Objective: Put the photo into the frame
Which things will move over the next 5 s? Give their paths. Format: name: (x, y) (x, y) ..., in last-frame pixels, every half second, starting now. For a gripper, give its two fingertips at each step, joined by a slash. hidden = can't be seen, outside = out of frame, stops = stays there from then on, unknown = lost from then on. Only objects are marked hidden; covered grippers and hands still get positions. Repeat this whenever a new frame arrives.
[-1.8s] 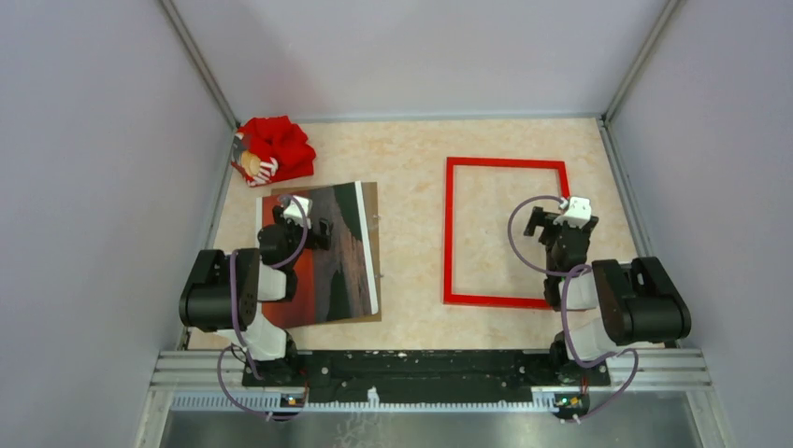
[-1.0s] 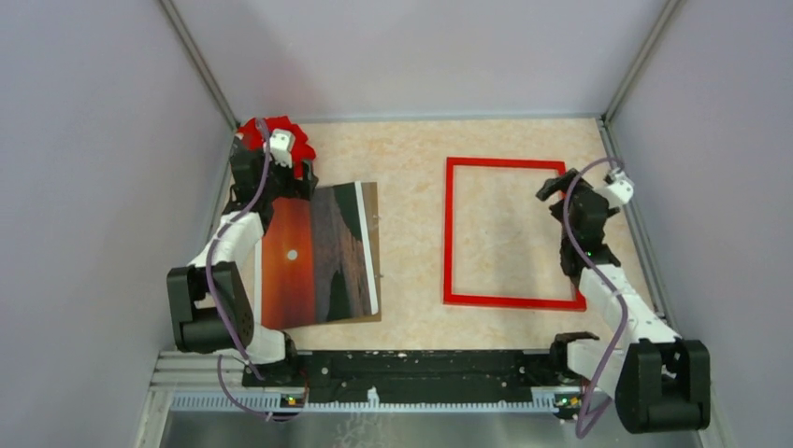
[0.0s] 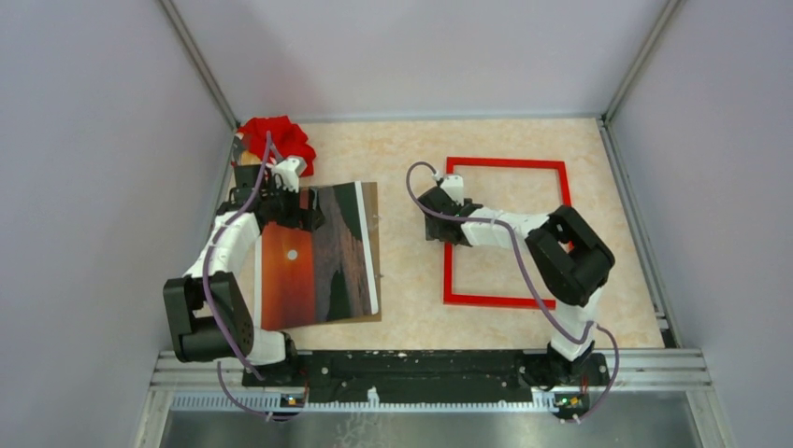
red wooden picture frame: (512, 231) (494, 225) (466, 216) (430, 205) (406, 205) (401, 208) (409, 205) (419, 202) (439, 199) (449, 205) (450, 224)
robot's left gripper: (300, 215)/(325, 221) (296, 214)/(323, 220) (300, 197)/(325, 208) (334, 145)/(352, 182) (356, 149)/(366, 180) (382, 158)/(382, 175) (397, 152)/(396, 158) (418, 144)/(416, 151) (427, 138)/(422, 157) (414, 117)/(411, 151) (394, 160)/(390, 194)
robot's right gripper: (438, 230)/(460, 229) (440, 230)/(445, 230) (404, 186)/(410, 186) (394, 176)/(399, 178) (378, 176)/(382, 179) (377, 182)/(380, 185) (398, 165)/(421, 175) (415, 185)/(444, 180) (436, 180)/(444, 178) (493, 185)/(500, 186) (507, 231)/(515, 232)

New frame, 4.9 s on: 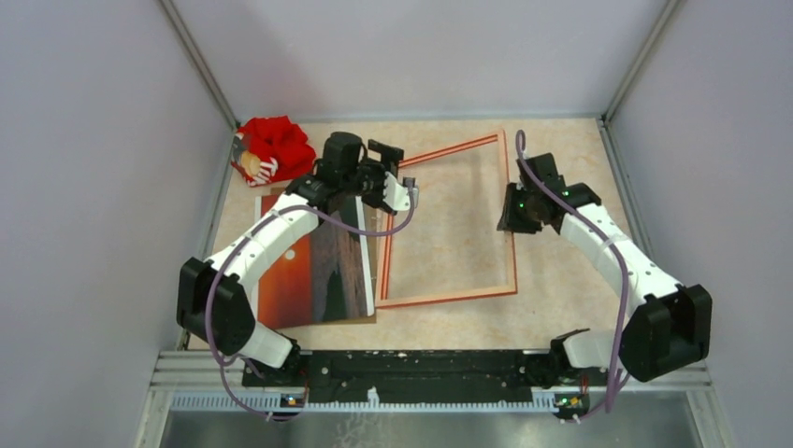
red wooden picture frame: (449, 223) (456, 231) (458, 233) (458, 233) (458, 233) (467, 232) stops
robot's left gripper: (397, 152)/(394, 186) (387, 188)/(380, 218) (374, 185)/(372, 218) (344, 177)/(354, 208) (293, 181)/(316, 200) (250, 211)/(278, 224) (217, 222)/(247, 235) (217, 231)/(243, 242) (222, 226)/(245, 235) stops
robot's right gripper: (503, 227)/(510, 228) (519, 245)/(526, 245) (516, 248)/(538, 246) (477, 224)/(504, 224) (391, 231)/(414, 228) (403, 236)/(414, 234) (399, 232)/(422, 228) (365, 213)/(381, 213) (364, 225)/(376, 226) stops

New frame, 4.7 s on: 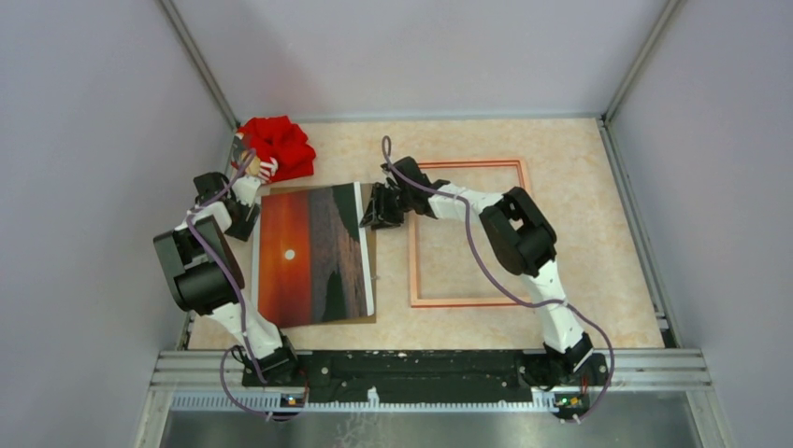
sunset photo: (312, 255) (311, 255) (309, 256) (316, 259) (334, 265) (338, 266) (337, 266) (335, 265) (327, 259) (324, 262) (318, 268)
brown backing board: (321, 254) (321, 254) (321, 254) (326, 256) (340, 261) (343, 262) (343, 262) (343, 262) (343, 262) (340, 267) (338, 269)
robot's left gripper: (223, 226)/(246, 235) (225, 225)/(246, 235) (233, 219)/(253, 228) (242, 216)/(261, 226) (271, 217)/(288, 226) (265, 231)/(282, 240) (270, 234)/(285, 241) (272, 230)/(285, 238) stops
robot's right gripper: (362, 225)/(371, 227) (362, 223)/(370, 226) (352, 218)/(358, 222) (364, 219)/(373, 225) (387, 219)/(400, 223) (402, 228)/(415, 232) (389, 225)/(401, 231) (388, 222)/(398, 229) (366, 202)/(373, 208) (355, 219)/(362, 228) (361, 208)/(366, 213)

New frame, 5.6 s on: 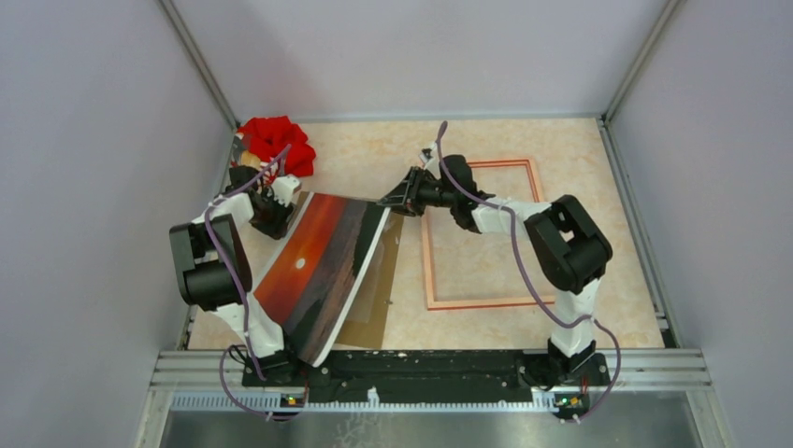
red wooden picture frame: (487, 233) (487, 233) (487, 233) (487, 233) (487, 233) (487, 233) (487, 233) (487, 233) (487, 233) (480, 233) (464, 236)
clear plastic sheet: (337, 257) (348, 251) (383, 234) (424, 213) (426, 204) (418, 207) (468, 221) (488, 227) (494, 227) (484, 231) (466, 235)
robot's left gripper: (273, 227)/(286, 235) (273, 229)/(285, 237) (273, 228)/(286, 236) (300, 172)/(319, 190) (385, 126)/(401, 167) (398, 168)/(415, 205) (385, 184)/(404, 212) (413, 209)/(431, 224) (422, 214)/(428, 219) (417, 209)/(422, 215) (397, 200)/(407, 211)
robot's right gripper: (377, 203)/(380, 205) (390, 194)/(391, 196) (422, 188)/(422, 188) (489, 136)/(489, 136) (478, 134)/(478, 134) (477, 124)/(477, 124) (534, 158)/(534, 158) (549, 165)/(549, 165) (551, 162)/(551, 162) (539, 172)/(539, 172) (519, 185)/(519, 185)

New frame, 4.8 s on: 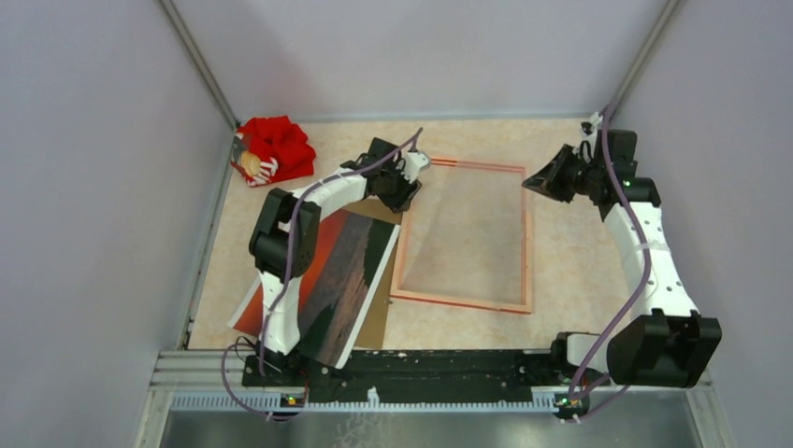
robot's left gripper: (398, 198)/(408, 209) (390, 197)/(400, 206) (375, 209)/(386, 218) (374, 204)/(385, 213) (374, 209)/(384, 218) (376, 212)/(385, 221) (376, 213)/(385, 222) stops
robot's right gripper: (525, 184)/(525, 184) (509, 178)/(509, 178) (496, 167)/(497, 168) (499, 207)/(510, 218) (505, 223)/(513, 231) (505, 210)/(509, 216) (496, 206)/(503, 212) (496, 200)/(496, 200) (494, 185)/(494, 185) (491, 178)/(491, 178) (487, 191)/(487, 191)

